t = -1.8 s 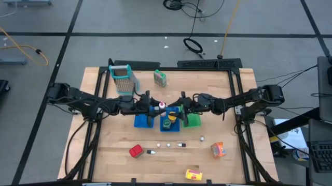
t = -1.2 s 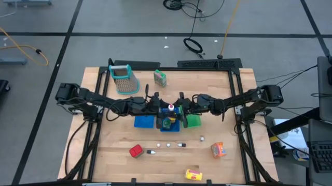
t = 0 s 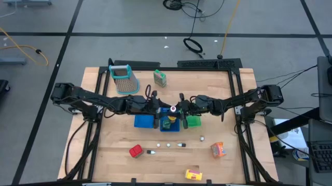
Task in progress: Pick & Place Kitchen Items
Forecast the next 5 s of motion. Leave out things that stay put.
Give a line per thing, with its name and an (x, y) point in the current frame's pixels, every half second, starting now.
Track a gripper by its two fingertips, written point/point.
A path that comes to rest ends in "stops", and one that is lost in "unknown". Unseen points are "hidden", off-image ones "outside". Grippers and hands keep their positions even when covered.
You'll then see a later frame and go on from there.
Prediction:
small bottle with white cap: (173, 112) (182, 111) (192, 110) (196, 107) (193, 107) (191, 107) stops
robot's left gripper: (171, 105)/(172, 111) (163, 100)/(165, 106) stops
robot's right gripper: (168, 115)/(167, 112) (172, 116)/(172, 113) (187, 112)/(187, 109) (191, 107)/(192, 105) (189, 107)/(190, 105) (188, 107)/(189, 105) (187, 108)/(189, 104) (187, 108)/(189, 104) (187, 108)/(189, 103) (187, 108)/(189, 102) (188, 105)/(190, 99)

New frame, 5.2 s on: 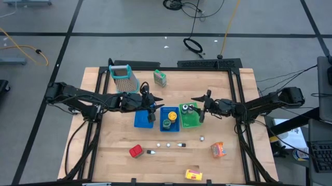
robot's right gripper: (189, 106)/(191, 99) (195, 119)/(195, 111) (202, 128)/(200, 121) (209, 138)/(206, 135) (213, 145)/(213, 142) (216, 152)/(218, 150) (220, 153)/(222, 153) (213, 159)/(214, 159) (213, 163)/(213, 163) (221, 155)/(221, 155) (220, 154)/(220, 154)

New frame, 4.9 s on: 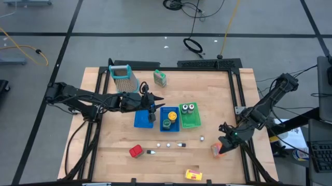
robot's right gripper: (220, 154)/(220, 154) (219, 158)/(222, 158) (219, 158)/(222, 158) (219, 158)/(221, 158) (219, 158)/(221, 158) (220, 150)/(223, 149) (219, 146)/(224, 144) (219, 146)/(223, 144) (219, 148)/(224, 146) (217, 149)/(225, 146) (216, 151)/(223, 148)

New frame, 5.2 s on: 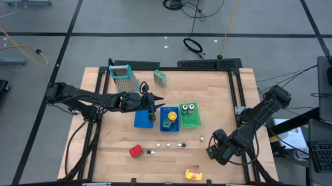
orange carton: hidden hidden (217, 144) (211, 138) (203, 131) (193, 123) (185, 120) (179, 118) (178, 117) (176, 117) (175, 116)
robot's left gripper: (164, 98)/(165, 103) (164, 98)/(165, 103) (164, 98)/(165, 103) (164, 98)/(165, 103) (165, 97)/(166, 102) (165, 97)/(166, 102) (167, 102)/(168, 106) (169, 108)/(169, 113) (169, 110)/(170, 117) (172, 111)/(173, 118) (173, 108)/(174, 116)
robot's right gripper: (215, 151)/(223, 148) (218, 150)/(220, 149) (221, 145)/(223, 145) (220, 138)/(221, 138) (208, 129)/(209, 128) (198, 122)/(199, 121) (190, 116)/(190, 115) (184, 117)/(184, 116) (180, 113)/(180, 112) (179, 115)/(179, 114) (179, 117)/(179, 116)

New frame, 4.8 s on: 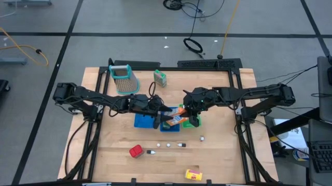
orange carton: (175, 116) (174, 116) (173, 116) (173, 116) (172, 114) (166, 108) (160, 101) (153, 100) (146, 101) (147, 104) (148, 103)
robot's left gripper: (173, 109)/(174, 117) (173, 108)/(174, 116) (174, 113)/(174, 117) (174, 112)/(174, 116) (173, 111)/(173, 115) (172, 109)/(172, 114) (160, 100)/(161, 104) (152, 96)/(153, 100) (146, 99)/(148, 103) (147, 101)/(148, 106) (148, 101)/(149, 105)
robot's right gripper: (179, 117)/(179, 116) (178, 118)/(178, 117) (177, 117)/(177, 116) (180, 118)/(179, 116) (182, 120)/(182, 116) (184, 120)/(184, 114) (188, 116)/(188, 111) (194, 114)/(194, 108) stops

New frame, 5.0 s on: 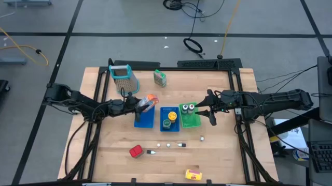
robot's left gripper: (148, 101)/(149, 105) (147, 99)/(150, 106) (149, 101)/(150, 106) (149, 100)/(150, 105) (147, 96)/(150, 103) (147, 96)/(150, 104) (149, 114)/(148, 121) (148, 135)/(145, 143) (141, 146)/(138, 155) (142, 156)/(140, 165) (137, 155)/(139, 164)

